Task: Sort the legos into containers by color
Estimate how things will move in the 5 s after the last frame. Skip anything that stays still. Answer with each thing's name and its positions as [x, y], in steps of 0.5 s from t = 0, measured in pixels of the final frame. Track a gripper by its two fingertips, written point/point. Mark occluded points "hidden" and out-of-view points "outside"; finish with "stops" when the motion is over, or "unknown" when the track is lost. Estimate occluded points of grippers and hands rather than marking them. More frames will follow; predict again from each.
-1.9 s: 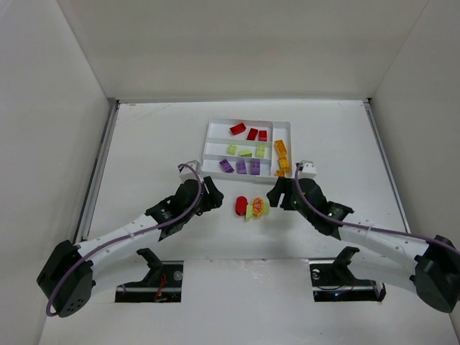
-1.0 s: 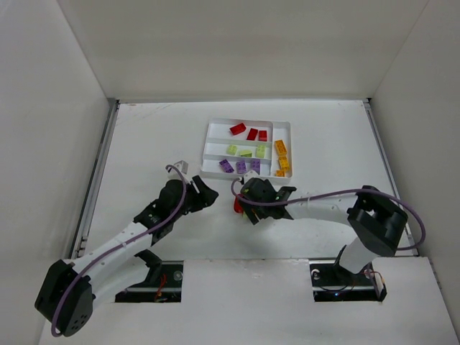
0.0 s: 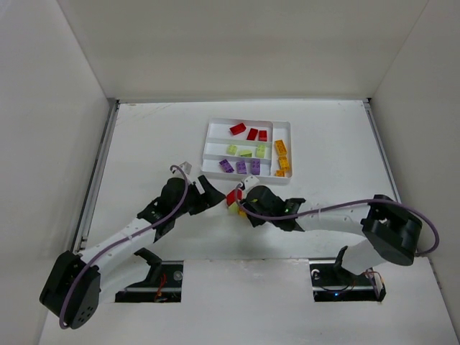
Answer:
red rounded lego: [233, 197] [230, 194] [226, 192] [222, 189] [219, 185] [210, 178] [203, 174] [203, 180] [214, 187] [224, 195] [233, 198]
orange patterned round lego: [243, 209] [240, 207] [236, 206] [233, 204] [231, 200] [224, 192] [218, 188] [217, 194] [226, 203] [234, 211] [243, 217]
light green lego: hidden hidden hidden hidden hidden hidden [236, 203] hidden hidden hidden [216, 147]
light green lego: [234, 207] [231, 204] [226, 204] [224, 200] [223, 196] [215, 188] [209, 184] [208, 189] [217, 198] [226, 206] [234, 211]
robot's left gripper: [209, 202]/[224, 196] [216, 206]/[230, 198] [223, 203]/[232, 195] [225, 203]/[231, 198] [226, 200]/[230, 197] [220, 194]/[223, 190] [212, 187]/[214, 183] [210, 195]/[213, 192] [211, 202]/[215, 199] [221, 208]/[224, 206] [237, 211]/[240, 212]
robot's right gripper: [248, 216]/[255, 210] [246, 215]/[253, 209] [239, 215]/[245, 210] [234, 212]/[240, 206] [233, 210]/[240, 205] [229, 206]/[235, 200] [239, 194]/[246, 190] [231, 156]/[239, 154] [217, 144]/[226, 142] [230, 157]/[249, 155] [243, 184]/[253, 181]

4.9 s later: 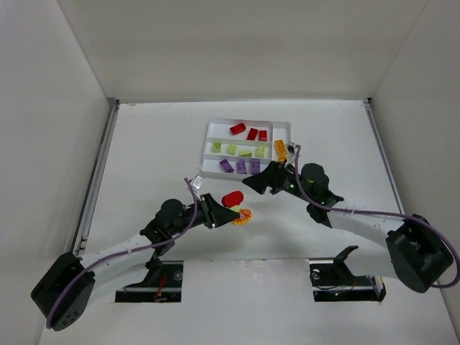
red rounded lego: [233, 199] [233, 194] [233, 189] [233, 180] [236, 139] [228, 127] [219, 129] stops
orange patterned round lego: [242, 216] [245, 217] [248, 218] [248, 215] [227, 191] [213, 180] [211, 177] [216, 177] [223, 178] [229, 178] [233, 178]
light green lego: [234, 211] [236, 211] [239, 212] [238, 210] [217, 187] [205, 177] [202, 174] [208, 174] [214, 174] [220, 175] [224, 174]
robot's left gripper: [235, 213]/[239, 213] [240, 212]/[243, 214] [241, 212]/[243, 213] [244, 214]/[246, 216] [220, 190]/[223, 189] [204, 178]/[206, 175] [203, 179]/[206, 176] [213, 179]/[215, 176] [222, 177]/[224, 174] stops
robot's right gripper: [243, 180]/[254, 177] [239, 192]/[244, 187] [236, 193]/[238, 191] [235, 171]/[236, 170] [241, 131]/[245, 133] [230, 122]/[235, 125] [223, 127]/[235, 134] [244, 158]/[251, 165] [233, 170]/[235, 175] [231, 173]/[232, 176] [236, 171]/[236, 174]

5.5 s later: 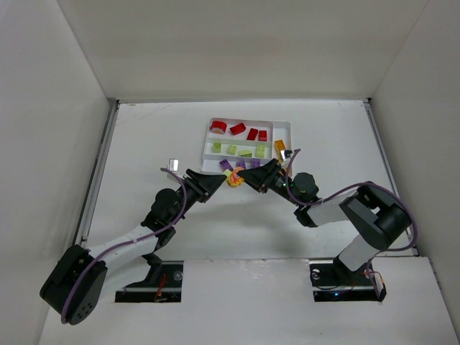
orange patterned round lego: [236, 177] [244, 171] [262, 158] [274, 136] [280, 135] stops
light green lego: [227, 174] [226, 172] [223, 168] [227, 174] [230, 178] [229, 170] [229, 160] hidden hidden hidden [221, 147]
robot's left gripper: [222, 178]/[225, 175] [214, 172]/[216, 168] [216, 172]/[218, 169] [221, 177]/[225, 175] [224, 182]/[228, 180] [221, 178]/[225, 176] [219, 152]/[225, 148] [221, 148]/[228, 145] [222, 145]/[229, 143] [215, 143]/[232, 138] [178, 168]/[202, 157]
robot's right gripper: [239, 172]/[239, 175] [242, 176]/[242, 179] [266, 156]/[267, 159] [279, 129]/[286, 132] [281, 125]/[289, 128] [283, 129]/[295, 134] [281, 155]/[294, 159] [281, 165]/[294, 168] [282, 164]/[295, 168] [282, 164]/[294, 167] [297, 164]/[301, 165]

